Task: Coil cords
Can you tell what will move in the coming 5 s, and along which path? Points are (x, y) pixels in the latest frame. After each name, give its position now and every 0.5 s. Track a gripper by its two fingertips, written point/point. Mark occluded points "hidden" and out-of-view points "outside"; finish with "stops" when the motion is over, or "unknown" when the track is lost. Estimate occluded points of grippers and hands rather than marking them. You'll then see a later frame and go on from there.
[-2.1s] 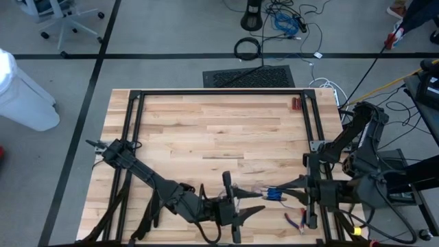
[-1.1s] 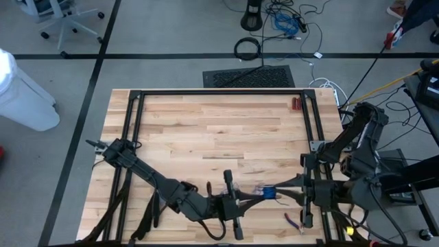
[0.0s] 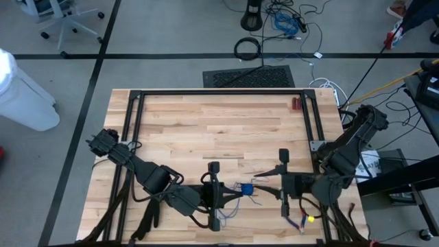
spool of blue cord: (248, 189) (247, 188) (249, 186) (258, 182) (270, 177) (275, 174) stops
thin blue cord: (230, 204) (230, 203) (229, 203) (233, 197) (240, 187) (243, 184) (242, 184) (242, 184) (240, 190) (224, 198) (205, 208)
robot's left gripper: (242, 193)/(242, 193) (242, 193)/(242, 193) (241, 192)/(242, 197) (238, 199)/(239, 206) (250, 186)/(252, 193) (247, 193)/(249, 199) (245, 185)/(250, 193) (247, 184)/(251, 192) (242, 190)/(242, 191) (219, 203)/(219, 203) (185, 231)/(186, 231)
robot's right gripper: (254, 185)/(254, 177) (252, 182)/(252, 180) (253, 181)/(253, 181) (267, 176)/(267, 176) (278, 171)/(278, 171) (283, 169)/(283, 169) stops

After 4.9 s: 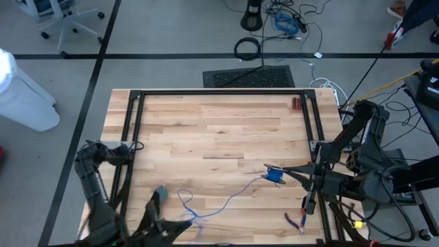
spool of blue cord: (275, 175) (276, 170) (276, 164) (282, 145) (289, 123) (290, 119) (288, 126) (282, 141) (275, 156) stops
thin blue cord: (205, 208) (206, 210) (206, 213) (212, 202) (219, 187) (228, 182) (238, 182) (243, 182) stops
robot's left gripper: (192, 223)/(192, 223) (166, 243)/(166, 243) outside outside outside (163, 246)/(163, 246) (202, 206)/(204, 212) (199, 189)/(205, 198) (236, 166)/(241, 175) (252, 162)/(257, 170) (255, 164)/(258, 168)
robot's right gripper: (282, 169)/(282, 169) (283, 165)/(283, 165) (284, 160)/(284, 160) (290, 146)/(290, 146) (296, 119)/(296, 119) (294, 119)/(294, 119) (293, 123)/(293, 123) (290, 139)/(290, 139) (283, 152)/(283, 152) stops

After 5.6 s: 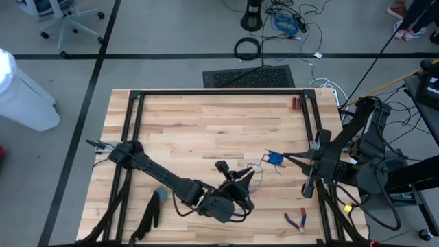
spool of blue cord: (275, 159) (275, 159) (275, 159) (275, 159) (275, 159) (274, 158) (274, 157) (271, 153) (258, 141) (252, 142) (249, 153)
robot's left gripper: (252, 167)/(254, 170) (251, 156)/(257, 165) (254, 168)/(259, 178) (254, 160)/(260, 169) (256, 159)/(260, 167) (256, 163)/(258, 166) (256, 164)/(258, 168) (258, 154)/(258, 154) (267, 157)/(267, 157) (257, 167)/(257, 167) (241, 164)/(241, 164)
robot's right gripper: (283, 154)/(283, 154) (283, 155)/(283, 155) (283, 155)/(283, 155) (283, 155)/(283, 155) (283, 155)/(283, 155) (283, 155)/(283, 155) (283, 155)/(283, 155) (279, 149)/(279, 149) (266, 139)/(266, 139) (259, 142)/(259, 142) (257, 149)/(257, 149)

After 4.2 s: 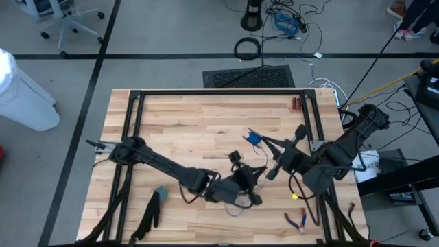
spool of blue cord: (254, 139) (250, 145) (248, 159) (251, 172) (261, 182) (270, 169) (274, 169) (274, 168) (274, 168) (274, 162) (268, 151)
robot's left gripper: (266, 165)/(266, 166) (256, 171)/(256, 171) (234, 164)/(234, 164) (233, 167)/(233, 167) (234, 173)/(235, 174) (237, 181)/(239, 185) (242, 170)/(247, 179) (244, 167)/(250, 177) (250, 167)/(256, 177) (253, 169)/(253, 170) (257, 158)/(257, 159)
robot's right gripper: (262, 137)/(262, 137) (258, 142)/(258, 142) (255, 155)/(255, 155) (257, 166)/(257, 166) (267, 175)/(267, 175) (277, 164)/(277, 164) (281, 164)/(281, 164) (281, 163)/(281, 163) (281, 163)/(281, 163) (282, 161)/(282, 161) (276, 144)/(276, 144)

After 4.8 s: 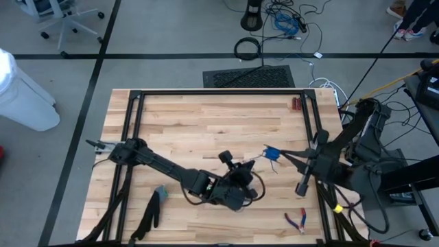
spool of blue cord: (272, 154) (263, 147) (253, 140) (245, 142) (241, 154) (249, 167) (260, 180) (266, 179) (271, 169) (275, 158) (275, 157)
thin blue cord: (242, 182) (243, 182) (245, 183) (245, 183) (244, 184) (241, 186) (237, 188) (239, 189) (243, 187) (249, 182) (251, 180)
robot's left gripper: (254, 161)/(254, 161) (261, 161)/(261, 161) (266, 167)/(266, 167) (263, 179)/(263, 179) (242, 167)/(242, 167) (235, 168)/(235, 168) (232, 175)/(232, 176) (241, 188)/(243, 192) (239, 188)/(241, 193) (242, 172)/(245, 178) (249, 171)/(253, 176)
robot's right gripper: (280, 151)/(280, 151) (268, 137)/(268, 137) (255, 136)/(255, 136) (254, 137)/(254, 137) (248, 151)/(248, 151) (254, 159)/(254, 159) (268, 174)/(268, 174) (272, 178)/(272, 178) (279, 163)/(279, 163) (283, 155)/(283, 155) (284, 151)/(284, 151)

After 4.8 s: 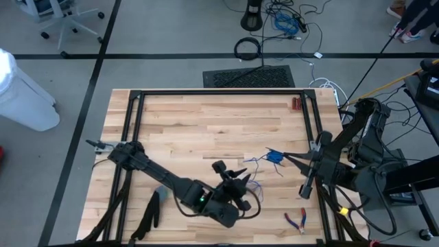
spool of blue cord: (275, 157) (275, 156) (275, 155) (275, 154) (270, 145) (261, 136) (255, 141) (250, 149) (252, 154) (258, 158) (264, 161)
thin blue cord: (250, 180) (252, 180) (253, 179) (254, 179) (256, 178) (260, 177) (257, 179) (252, 180) (246, 180) (238, 177) (230, 174)
robot's left gripper: (246, 168)/(250, 174) (250, 168)/(253, 174) (254, 167)/(257, 173) (254, 165)/(255, 166) (261, 171)/(262, 171) (271, 185)/(271, 185) (273, 210)/(273, 210) (257, 196)/(257, 196) (234, 180)/(234, 180) (233, 180)/(233, 180) (240, 172)/(246, 181)
robot's right gripper: (283, 154)/(283, 154) (284, 151)/(284, 151) (284, 152)/(284, 152) (284, 151)/(284, 151) (279, 143)/(279, 143) (269, 134)/(269, 134) (262, 134)/(262, 134) (256, 142)/(256, 142) (252, 156)/(252, 156) (253, 157)/(253, 157) (268, 156)/(268, 156)

